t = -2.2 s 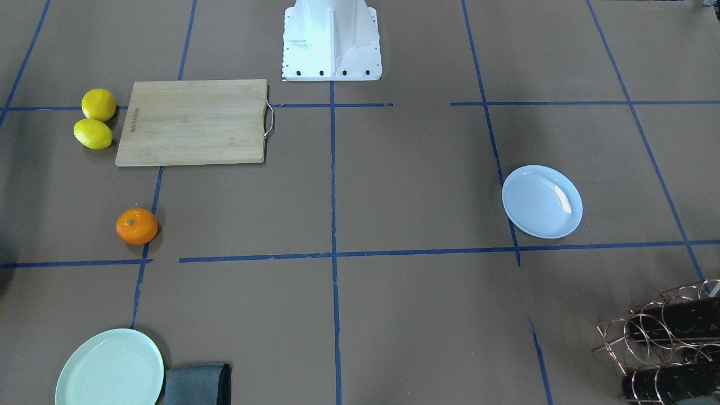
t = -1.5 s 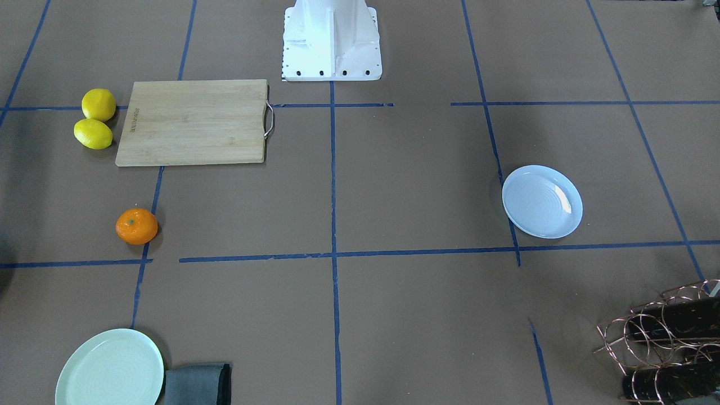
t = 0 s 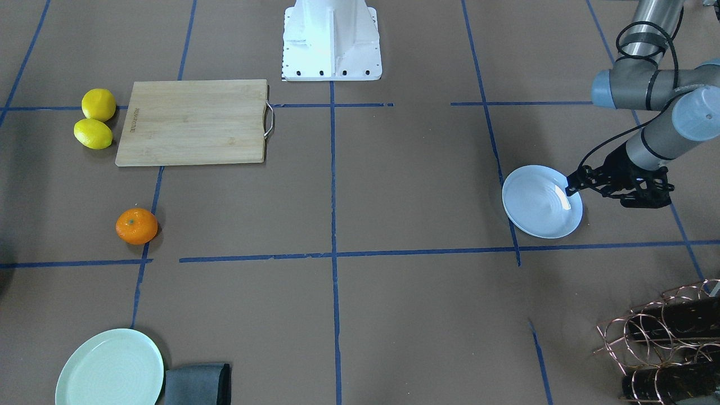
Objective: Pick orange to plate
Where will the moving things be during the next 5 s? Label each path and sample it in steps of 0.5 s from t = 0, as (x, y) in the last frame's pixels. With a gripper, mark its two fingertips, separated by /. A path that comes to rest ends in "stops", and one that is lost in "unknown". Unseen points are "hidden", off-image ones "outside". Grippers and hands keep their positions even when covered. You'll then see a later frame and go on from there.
pale blue plate: (542, 201) (536, 199) (530, 198) (519, 196) (447, 195) (394, 193) (341, 190) (332, 190) stops
robot's left gripper: (601, 194)/(569, 193) (591, 195)/(562, 193) (582, 195)/(564, 195) (556, 195)/(555, 195) (477, 191)/(476, 190) (387, 182)/(385, 182) (372, 185)/(371, 184) (380, 184)/(360, 181) (383, 180)/(354, 175) stops
robot's right gripper: outside outside outside outside outside outside outside outside (99, 205)/(55, 212) (145, 220)/(102, 222) (151, 224)/(110, 225)

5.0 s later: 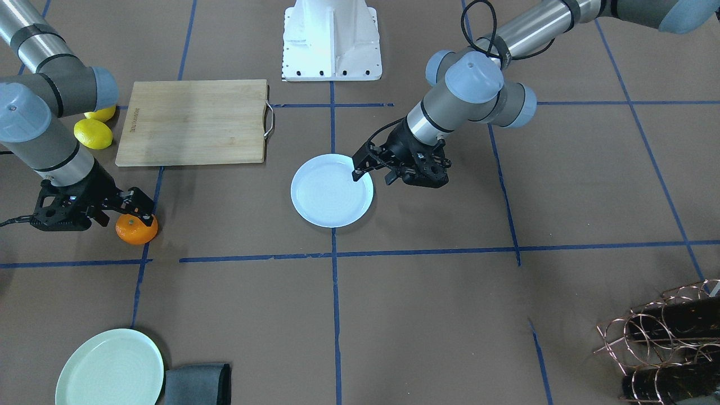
orange: (136, 226) (137, 226) (145, 226) (173, 221) (233, 206) (294, 192) (330, 184) stops
robot's left gripper: (385, 181)/(355, 177) (387, 181)/(357, 177) (388, 180)/(358, 175) (395, 166)/(364, 157) (428, 151)/(398, 139) (439, 152)/(410, 140) (440, 152)/(411, 140) (440, 152)/(411, 140) (442, 152)/(413, 140) (479, 163)/(449, 153) (611, 183)/(574, 170)
robot's right gripper: (151, 224)/(110, 225) (159, 225)/(119, 226) (161, 228)/(123, 228) (198, 221)/(165, 224) (306, 194)/(275, 197) (347, 184)/(316, 188) (348, 187)/(318, 190) (347, 190)/(315, 193) (348, 178)/(310, 184) (255, 170)/(216, 176) (68, 188)/(21, 197)

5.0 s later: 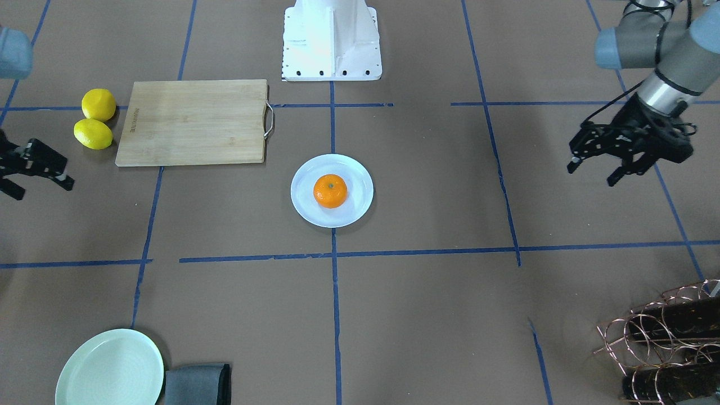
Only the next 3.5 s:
robot's left gripper: (608, 183)/(571, 171) outside/(693, 153) outside outside outside outside stops
robot's right gripper: (71, 188)/(24, 197) outside outside outside outside outside outside outside

